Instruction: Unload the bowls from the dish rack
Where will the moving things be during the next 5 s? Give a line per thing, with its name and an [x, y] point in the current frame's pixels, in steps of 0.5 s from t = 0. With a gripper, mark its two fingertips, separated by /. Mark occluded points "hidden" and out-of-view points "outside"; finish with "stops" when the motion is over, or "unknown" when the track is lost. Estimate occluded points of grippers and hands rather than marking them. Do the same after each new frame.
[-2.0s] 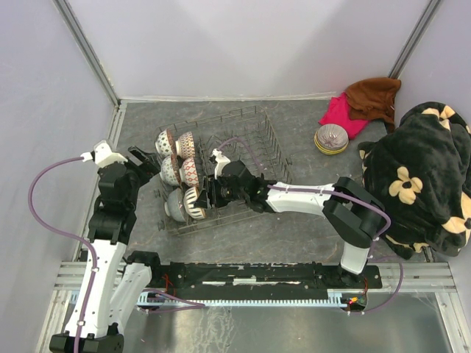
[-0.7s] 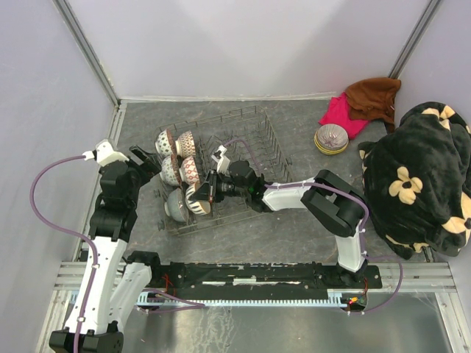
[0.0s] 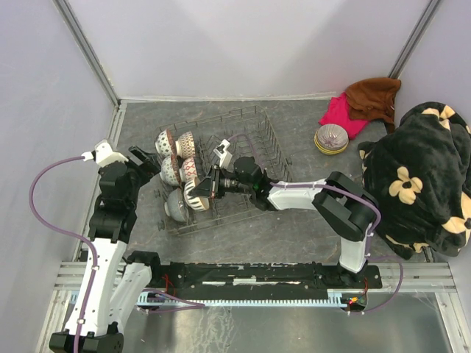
white bowl with dark stripes: [197, 195] [213, 157] [314, 95] [330, 115] [335, 130] [333, 135] stops
robot's right gripper: [190, 193]/[190, 193] [205, 157]/[205, 157] [299, 89]/[299, 89] [325, 120]/[325, 120] [325, 127]/[325, 127] [322, 133]/[322, 133] [320, 134]/[320, 134] [315, 134]/[326, 134] [312, 124]/[327, 124] [244, 143]/[255, 142] [205, 167]/[214, 166]

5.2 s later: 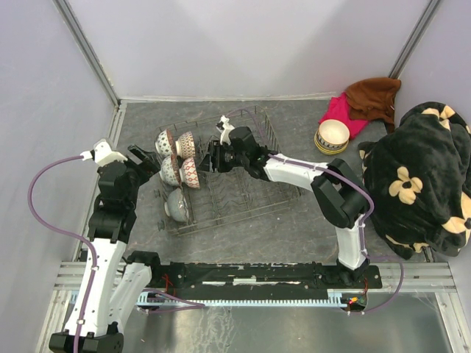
red patterned bowl with blue interior: [189, 173] [189, 173] [190, 173] [191, 171] [213, 149] [278, 148] [324, 166] [335, 183] stops
robot's right gripper: [197, 169]/[206, 169] [191, 172]/[195, 172] [188, 170]/[188, 170] [187, 171]/[187, 171] [193, 148]/[193, 148] [274, 147]/[274, 147] [319, 181]/[319, 181] [321, 183]/[321, 183] [321, 182]/[322, 182] [314, 180]/[328, 180] [300, 155]/[317, 154]

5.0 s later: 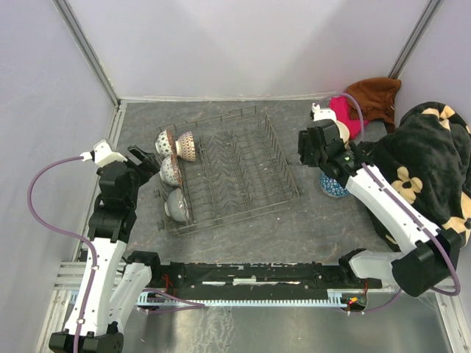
brown lattice patterned bowl: [186, 146] [186, 146] [186, 146] [186, 146] [186, 146] [186, 146] [185, 145] [183, 141] [183, 127] [201, 125] hidden
robot's right gripper: [301, 155]/[317, 155] [238, 137]/[252, 134] [203, 130]/[215, 129] [193, 136]/[202, 137] [186, 141]/[193, 143] [185, 141]/[186, 141] [184, 141]/[184, 141] [182, 139]/[182, 139] [179, 121]/[179, 121] [212, 121]/[212, 121] [294, 135]/[294, 135]

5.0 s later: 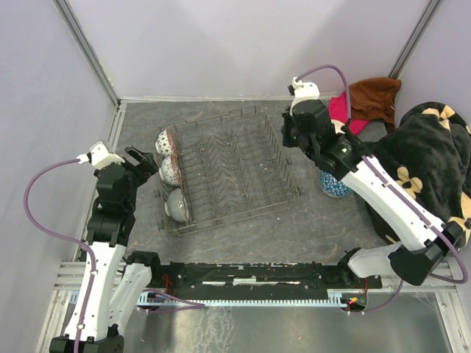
robot's right gripper: [284, 128]/[284, 128] [326, 166]/[326, 166] [324, 176]/[324, 176] [322, 175]/[322, 175] [321, 175]/[327, 176] [323, 173]/[332, 173] [267, 149]/[281, 147] [201, 173]/[213, 168] [183, 187]/[193, 183] [169, 203]/[178, 199] [172, 208]/[176, 207]

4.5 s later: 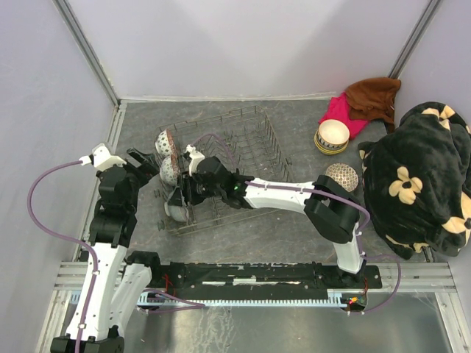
grey bowl: [177, 205] [177, 205] [177, 205] [178, 201] [183, 182] [210, 152] hidden [337, 167] [341, 177] stops
robot's right gripper: [169, 203]/[178, 200] [172, 208]/[175, 207] [173, 208]/[173, 208] [174, 205]/[174, 205] [173, 188]/[173, 188] [215, 151]/[215, 151] [302, 146]/[302, 146] [327, 170]/[327, 170] [328, 176]/[328, 176] [325, 175]/[330, 175] [323, 166]/[339, 168]

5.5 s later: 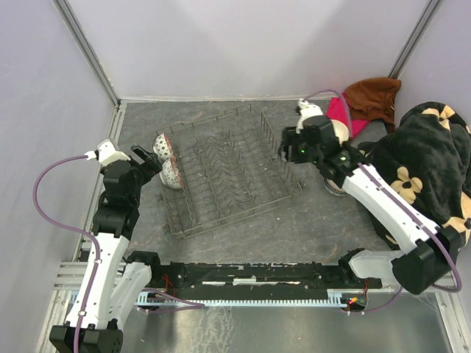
white floral bowl with red rim: [171, 174] [171, 174] [171, 174] [171, 174] [172, 174] [172, 174] [172, 172] [173, 155] [197, 146] hidden [339, 165]
robot's right gripper: [279, 151]/[296, 149] [211, 156]/[224, 152] [179, 165]/[190, 161] [167, 175]/[176, 173] [167, 177]/[169, 176] [167, 176]/[167, 176] [167, 174]/[167, 174] [164, 157]/[164, 157] [194, 147]/[194, 147] [287, 137]/[287, 137] [331, 166]/[331, 166]

